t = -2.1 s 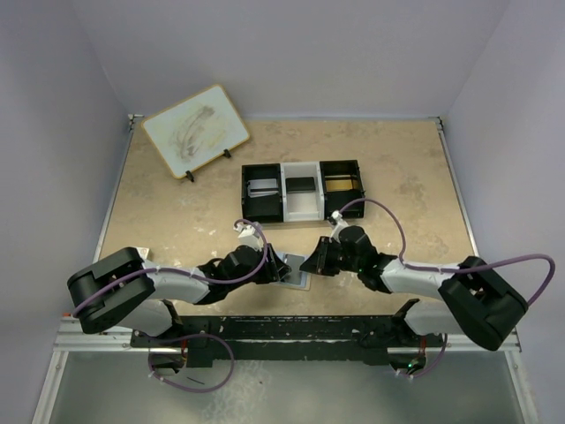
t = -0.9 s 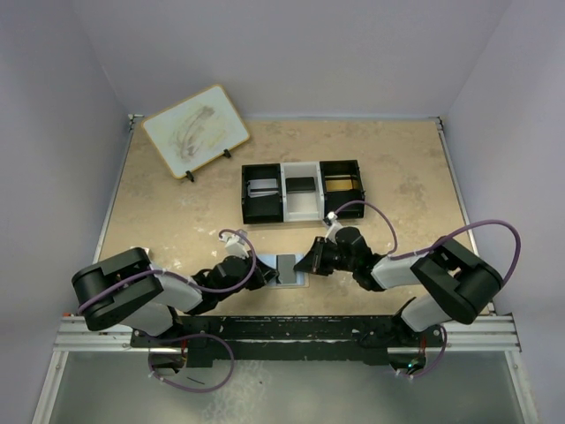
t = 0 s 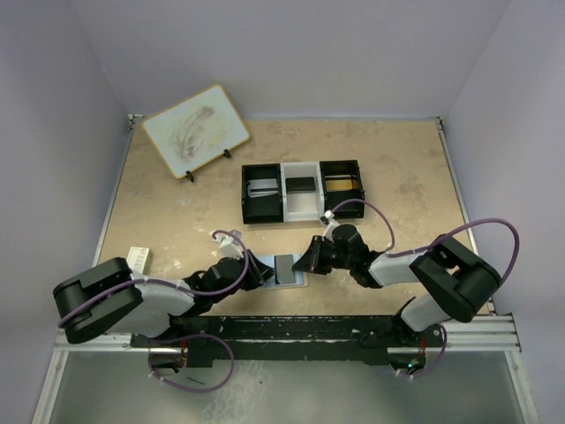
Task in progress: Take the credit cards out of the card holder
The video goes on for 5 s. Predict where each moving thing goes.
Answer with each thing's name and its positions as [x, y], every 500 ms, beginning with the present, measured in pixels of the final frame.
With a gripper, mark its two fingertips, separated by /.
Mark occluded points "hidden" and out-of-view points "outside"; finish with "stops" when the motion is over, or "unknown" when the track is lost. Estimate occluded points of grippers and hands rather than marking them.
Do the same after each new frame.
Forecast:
black credit card: [284, 269] [285, 269] [288, 268] [286, 269] [283, 270] [282, 271] [282, 271] [282, 271] [279, 272] [276, 274] [273, 275]
robot's left gripper: [271, 272]/[275, 271] [278, 272]/[282, 270] [281, 271]/[281, 271] [278, 271]/[278, 271] [275, 274]/[275, 274] [269, 274]/[269, 274] [273, 272]/[277, 268] [274, 272]/[274, 272] [271, 273]/[271, 273] [263, 276]/[263, 276] [262, 276]/[262, 276]

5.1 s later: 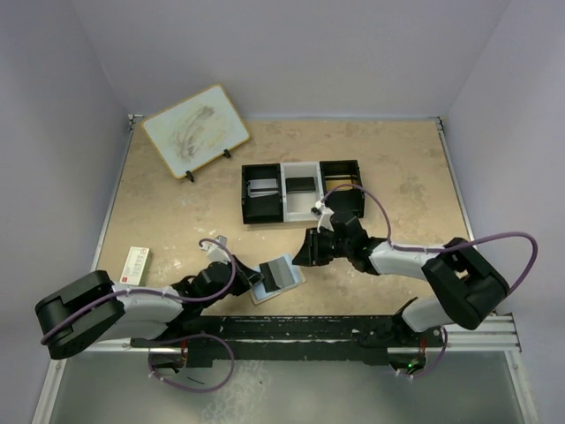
robot's right gripper: [292, 262]/[297, 261] [283, 271]/[287, 270] [284, 266]/[288, 265] [277, 274]/[281, 273] stops

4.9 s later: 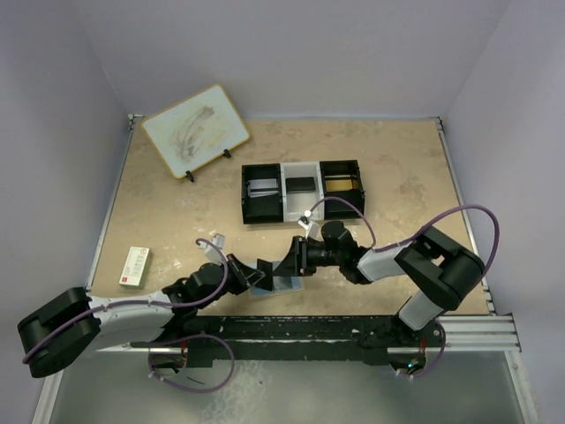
black credit card: [264, 275] [265, 273] [267, 271] [267, 268] [267, 266] [268, 265] [271, 264] [273, 263] [274, 261] [277, 257] [297, 221]
robot's left gripper: [264, 273]/[264, 273] [266, 269]/[266, 269] [268, 270]/[268, 270] [269, 267]/[269, 267] [271, 266]/[271, 266] [270, 265]/[271, 264] [270, 265]/[270, 265] [272, 265]/[272, 265] [273, 262]/[273, 262] [273, 263]/[274, 262] [259, 260]/[268, 256]
robot's right gripper: [273, 273]/[279, 274] [273, 273]/[278, 275] [271, 269]/[275, 272] [271, 267]/[274, 270] [272, 266]/[272, 266] [274, 263]/[274, 263] [278, 262]/[278, 262] [277, 259]/[279, 261] [276, 258]/[277, 259] [278, 258]/[278, 258] [296, 217]/[296, 217]

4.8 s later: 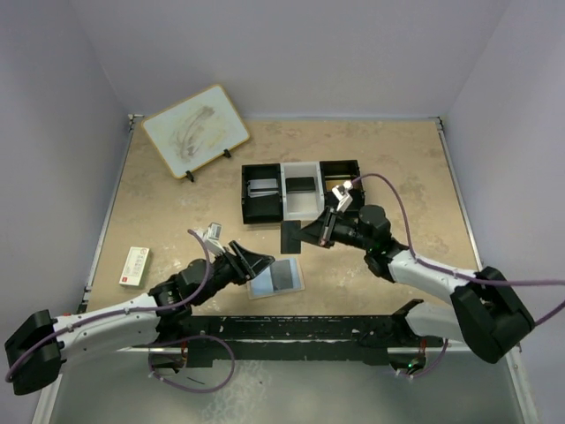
black credit card: [290, 237] [310, 189] hidden hidden hidden hidden hidden [298, 185] stops
robot's left gripper: [265, 261]/[272, 258] [248, 255]/[263, 251] [243, 254]/[259, 251] [237, 256]/[254, 252] [237, 254]/[254, 250] [237, 254]/[255, 250] [236, 254]/[254, 250] [237, 254]/[254, 250] [238, 259]/[255, 255] [238, 272]/[255, 268] [240, 279]/[253, 276]
robot's right gripper: [293, 235]/[293, 235] [311, 188]/[311, 188] [309, 181]/[309, 181] [302, 179]/[302, 179] [296, 176]/[296, 176] [296, 178]/[296, 178] [296, 184]/[298, 175] [293, 178]/[296, 168] [298, 167]/[307, 158] [277, 248]/[288, 244] [277, 273]/[288, 271]

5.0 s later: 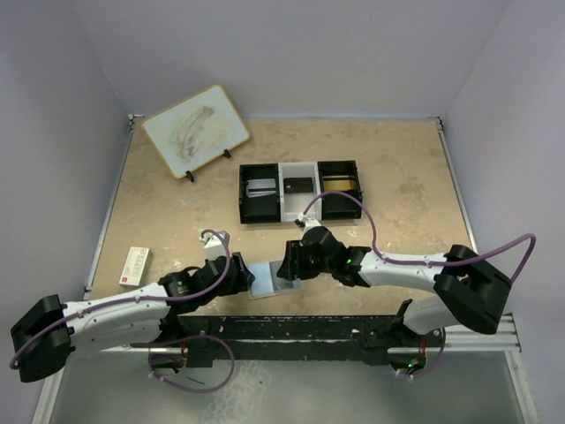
robot's left gripper: [241, 279]/[253, 276] [244, 281]/[248, 280] [245, 281]/[246, 281] [245, 281]/[247, 281] [245, 282]/[246, 282] [246, 281]/[247, 281] [247, 281]/[248, 281] [249, 282]/[250, 281] [243, 275]/[250, 274] [258, 267]/[265, 265] [267, 281]/[269, 281]
robot's right gripper: [278, 273]/[289, 272] [278, 273]/[289, 272] [280, 271]/[292, 270] [281, 272]/[293, 271] [277, 274]/[287, 274] [274, 272]/[284, 272] [269, 270]/[278, 270] [259, 276]/[268, 276] [261, 265]/[271, 264] [265, 276]/[274, 275] [270, 282]/[276, 281]

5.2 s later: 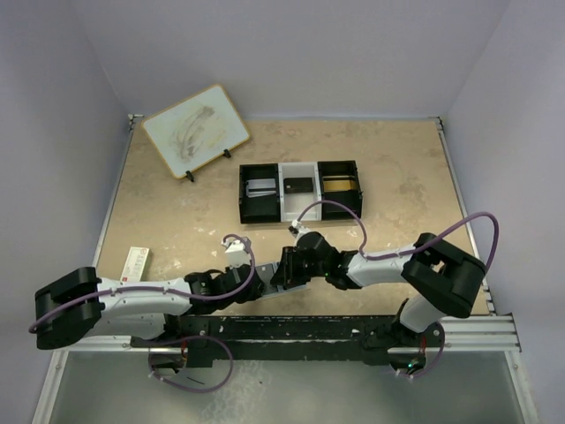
robot's left gripper: [265, 285]/[265, 285] [263, 285]/[263, 285] [258, 285]/[258, 285] [259, 284]/[259, 284] [260, 284]/[260, 284] [260, 283]/[262, 283] [262, 281]/[265, 281] [270, 278]/[275, 278] [268, 282]/[269, 282] stops
robot's right gripper: [271, 282]/[276, 281] [270, 281]/[275, 281] [270, 281]/[274, 281] [274, 281]/[274, 281] [279, 276]/[279, 276] stops

